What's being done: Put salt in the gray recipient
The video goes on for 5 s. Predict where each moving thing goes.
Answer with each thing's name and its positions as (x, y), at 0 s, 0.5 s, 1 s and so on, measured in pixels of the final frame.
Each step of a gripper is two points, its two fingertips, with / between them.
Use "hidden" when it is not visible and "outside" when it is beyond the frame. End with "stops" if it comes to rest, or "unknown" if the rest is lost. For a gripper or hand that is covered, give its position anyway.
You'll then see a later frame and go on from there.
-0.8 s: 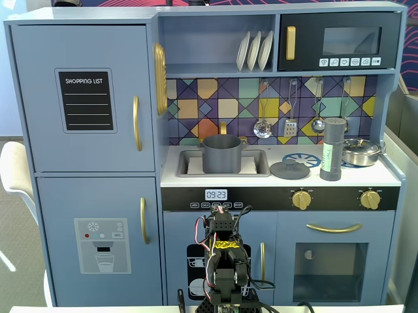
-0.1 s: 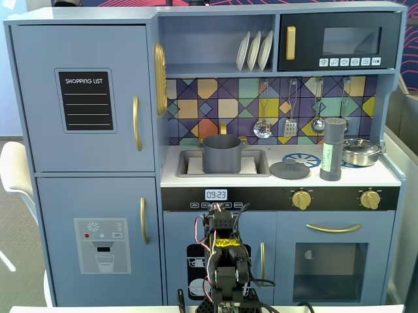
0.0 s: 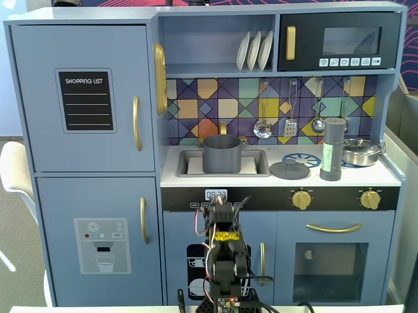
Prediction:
gray salt shaker with green label: (332, 149) (332, 149) (332, 149) (332, 149) (332, 149) (332, 147) (322, 142) (279, 125) (235, 109) (209, 105) (209, 114)
black robot gripper: (216, 196)/(221, 196) (261, 160)/(278, 183) (294, 153)/(321, 160) (307, 151)/(331, 156) (320, 149)/(342, 151) (323, 145)/(345, 145) (315, 139)/(336, 137) (273, 127)/(291, 118) (230, 115)/(245, 100) (204, 113)/(218, 96) (202, 120)/(216, 105)

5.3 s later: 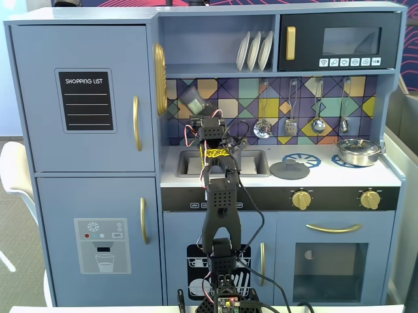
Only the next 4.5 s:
gray salt shaker with green label: (208, 113) (208, 114) (210, 116) (228, 113) (306, 113) (339, 133) (338, 143) (333, 146) stops
black robot gripper: (201, 119)/(215, 104) (202, 121)/(217, 105) (203, 123)/(218, 108) (227, 121)/(231, 99) (299, 115)/(318, 115) (332, 131)/(355, 132) (331, 140)/(354, 141) (310, 145)/(330, 145) (271, 151)/(285, 151) (232, 157)/(240, 157)

